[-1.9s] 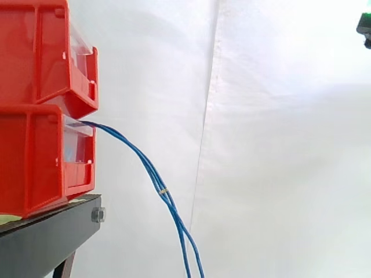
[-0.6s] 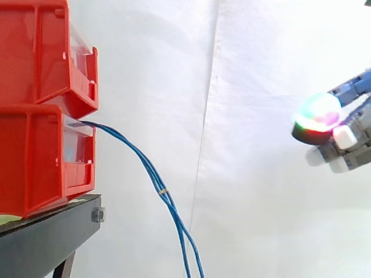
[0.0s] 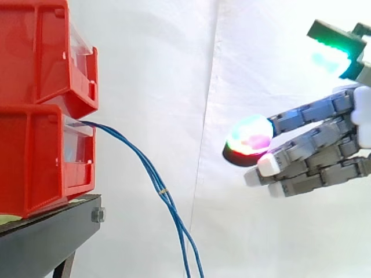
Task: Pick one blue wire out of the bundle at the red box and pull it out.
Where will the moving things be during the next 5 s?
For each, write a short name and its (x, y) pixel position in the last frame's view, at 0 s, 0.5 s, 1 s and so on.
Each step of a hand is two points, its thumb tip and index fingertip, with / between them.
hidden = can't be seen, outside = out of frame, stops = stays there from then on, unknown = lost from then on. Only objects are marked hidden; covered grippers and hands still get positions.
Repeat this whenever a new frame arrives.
five-fingered robot hand: (313, 58)/(239, 141) (278, 91)/(206, 166) (241, 114)/(169, 181) (198, 138)/(126, 211) (194, 148)/(126, 213) (188, 158)/(133, 208) (185, 163)/(137, 203) (181, 171)/(143, 201) (179, 178)/(141, 201) (177, 189)/(139, 214) (174, 192)/(136, 208)

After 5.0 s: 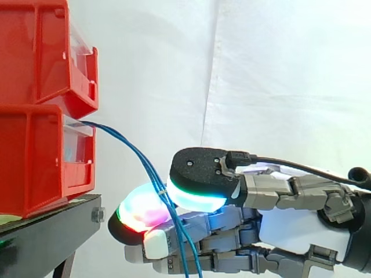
blue wire: (157, 182) (161, 180) (166, 177) (171, 174) (176, 171) (186, 164) (190, 166) (205, 158) (216, 150) (217, 148) (215, 150)
blue wire: (160, 180) (165, 178) (169, 175) (173, 173) (178, 170) (189, 163) (195, 165) (215, 158) (229, 150) (227, 148) (225, 151)
blue wire: (158, 181) (162, 179) (167, 176) (172, 174) (177, 170) (188, 164) (192, 164) (207, 158) (219, 150) (219, 147) (217, 150)
five-fingered robot hand: (174, 192)/(136, 208) (173, 183)/(139, 202) (174, 179)/(144, 197) (175, 176)/(148, 193) (177, 169)/(152, 186) (184, 157)/(161, 176) (192, 160)/(171, 182) (195, 138)/(177, 167) (197, 121)/(181, 152) (199, 123)/(182, 150) (199, 127)/(181, 153)

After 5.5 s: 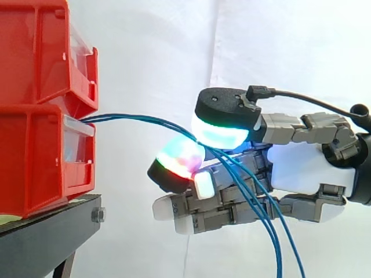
blue wire: (213, 153) (214, 152) (215, 152) (215, 151) (217, 151) (215, 150) (213, 150) (212, 151) (207, 149) (206, 147) (210, 148)
blue wire: (224, 154) (224, 152) (223, 152) (223, 152) (231, 151) (223, 151) (218, 151) (215, 151) (210, 149) (209, 147) (213, 148)
blue wire: (216, 152) (216, 151) (217, 151) (218, 151) (221, 151) (217, 149) (215, 149) (213, 150) (208, 148) (207, 146) (212, 147)
five-fingered robot hand: (199, 130)/(180, 156) (201, 126)/(179, 154) (205, 129)/(181, 154) (210, 132)/(182, 154) (211, 120)/(183, 153) (207, 128)/(184, 153) (204, 133)/(184, 153) (203, 135)/(185, 155) (203, 137)/(184, 153) (203, 137)/(182, 150) (205, 134)/(181, 148)

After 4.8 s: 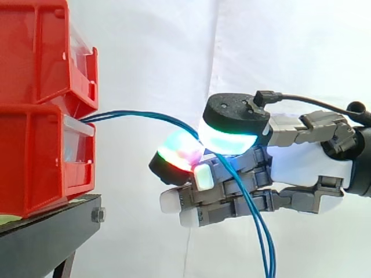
blue wire: (209, 148) (211, 147) (213, 145) (215, 144) (220, 144) (220, 145) (219, 146) (224, 145) stops
blue wire: (213, 148) (214, 147) (216, 145) (217, 143) (227, 143) (228, 144) (227, 145) (237, 144) (238, 143) (239, 143) (234, 142)
blue wire: (212, 148) (213, 146) (215, 144) (216, 142) (223, 143) (223, 144) (222, 144) (230, 143) (232, 143) (234, 143) (229, 141)
five-fingered robot hand: (205, 136)/(181, 149) (205, 132)/(181, 147) (204, 128)/(181, 145) (203, 124)/(181, 142) (203, 119)/(182, 142) (205, 119)/(181, 142) (209, 117)/(180, 142) (208, 105)/(183, 141) (207, 106)/(184, 140) (205, 107)/(186, 139) (206, 113)/(188, 138)

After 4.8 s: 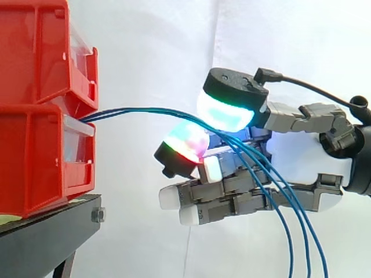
blue wire: (227, 144) (220, 142) (228, 142) (231, 143) (224, 144) (219, 145) (215, 146) (212, 147) (208, 148) (214, 152) (215, 150)
blue wire: (239, 142) (227, 140) (232, 139) (234, 140) (229, 141) (224, 142) (221, 143) (218, 145) (214, 146) stops
blue wire: (235, 142) (221, 138) (229, 139) (233, 141) (227, 140) (221, 140) (218, 141) (214, 141) (209, 142) (210, 142) (209, 139)
five-fingered robot hand: (204, 108)/(187, 139) (209, 120)/(188, 137) (209, 100)/(190, 135) (208, 101)/(191, 136) (208, 114)/(190, 136) (206, 120)/(187, 138) (204, 122)/(185, 140) (201, 124)/(184, 142) (201, 127)/(185, 142) (200, 126)/(186, 142) (201, 122)/(184, 138)

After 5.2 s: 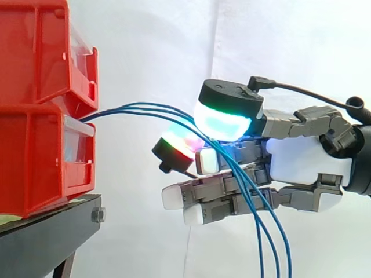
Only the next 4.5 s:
blue wire: (215, 149) (187, 160) (159, 171) (148, 175) (148, 175) (148, 175) stops
blue wire: (214, 144) (220, 144) (226, 145) (227, 145) (225, 145) (223, 145) (227, 144) (231, 142) (232, 136) (224, 129)
blue wire: (208, 138) (218, 139) (227, 141) (229, 141) (226, 140) (222, 139) (229, 140) (234, 139) (235, 133) (227, 126)
five-fingered robot hand: (201, 120)/(184, 137) (206, 111)/(182, 135) (212, 101)/(180, 133) (211, 102)/(180, 133) (207, 110)/(181, 134) (203, 118)/(181, 136) (205, 104)/(184, 135) (211, 97)/(187, 133) (213, 100)/(191, 128) (210, 105)/(192, 125)

